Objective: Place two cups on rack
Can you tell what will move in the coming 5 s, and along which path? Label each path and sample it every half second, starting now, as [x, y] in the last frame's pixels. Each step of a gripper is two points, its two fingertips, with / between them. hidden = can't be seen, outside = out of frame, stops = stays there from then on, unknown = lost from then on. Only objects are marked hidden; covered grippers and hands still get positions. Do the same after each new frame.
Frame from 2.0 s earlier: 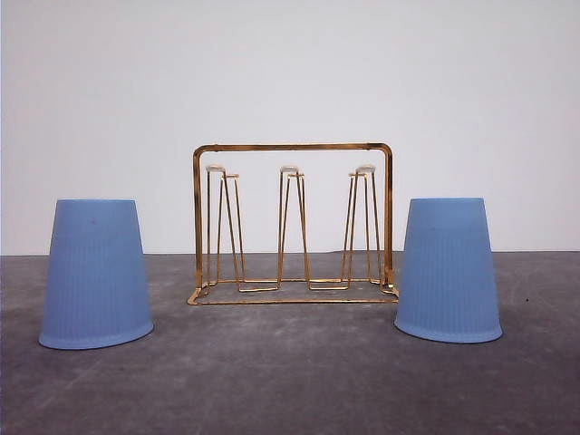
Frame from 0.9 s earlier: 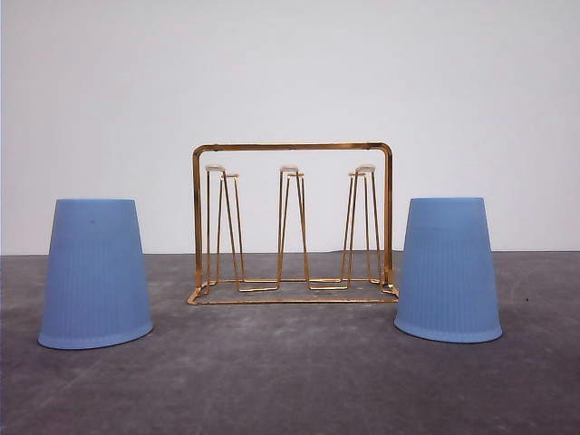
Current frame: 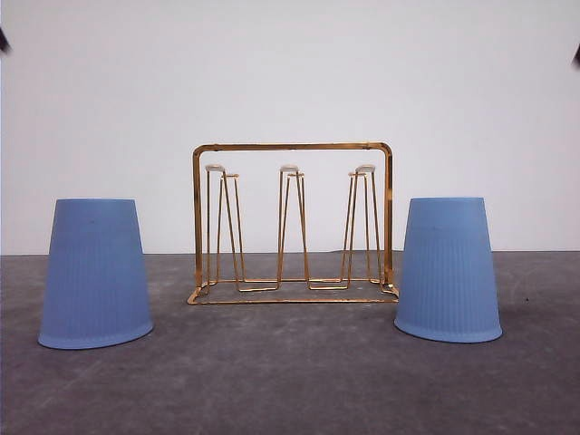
blue ribbed cup: [96, 274] [96, 274] [96, 274] [96, 274] [117, 214] [144, 140] [170, 66] [190, 146] [208, 215] stops
left gripper: [0, 58]/[9, 51] [46, 155]/[66, 148] [32, 175]/[94, 156] [66, 192]/[134, 170] [90, 153]/[159, 135] [110, 100]/[179, 85] [130, 47]/[199, 36] [156, 112]/[222, 101] [178, 160]/[242, 148] [124, 126]/[188, 110] [36, 149]/[101, 134]
right gripper: [574, 62]/[578, 68] [530, 167]/[540, 171] [494, 180]/[564, 190] [489, 179]/[568, 191] [489, 179]/[568, 191] [489, 179]/[568, 191] [489, 179]/[568, 191] [489, 179]/[568, 191] [483, 170]/[560, 184] [434, 155]/[509, 173] [408, 216]/[492, 218]

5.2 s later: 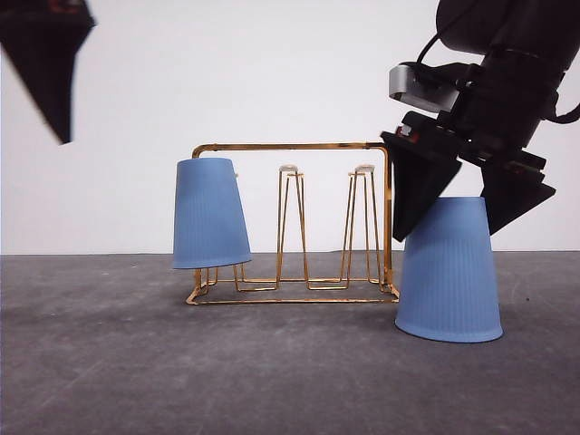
blue ribbed cup: [448, 270] [425, 153] [399, 104] [382, 137] [369, 191] [364, 213] stops
left gripper: [0, 159]/[66, 143] [0, 154]/[67, 138] [0, 152]/[71, 135] [0, 151]/[71, 133] [0, 149]/[72, 131] [0, 149]/[49, 132] [0, 146]/[27, 133] outside outside outside outside
right gripper: [398, 240]/[485, 236] [389, 127]/[459, 120] [368, 78]/[434, 77] [368, 81]/[431, 85] [376, 94]/[434, 101] [465, 97]/[513, 108] [550, 123]/[578, 135] [563, 141]/[578, 151] [569, 131]/[578, 138] [566, 117]/[574, 121] [552, 98]/[561, 100]

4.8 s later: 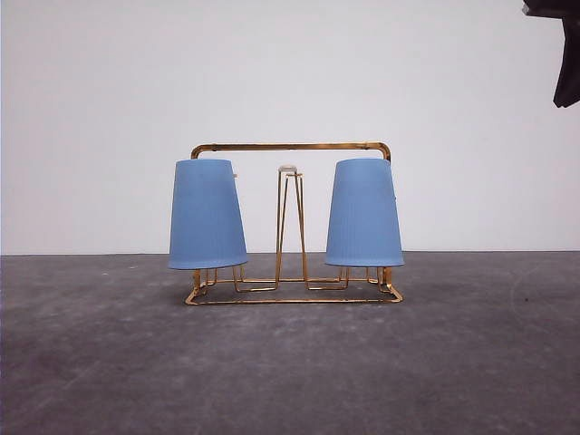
right gripper: [556, 105]/[565, 107] [546, 87]/[554, 89] [544, 85]/[552, 87] outside outside outside outside outside outside outside outside

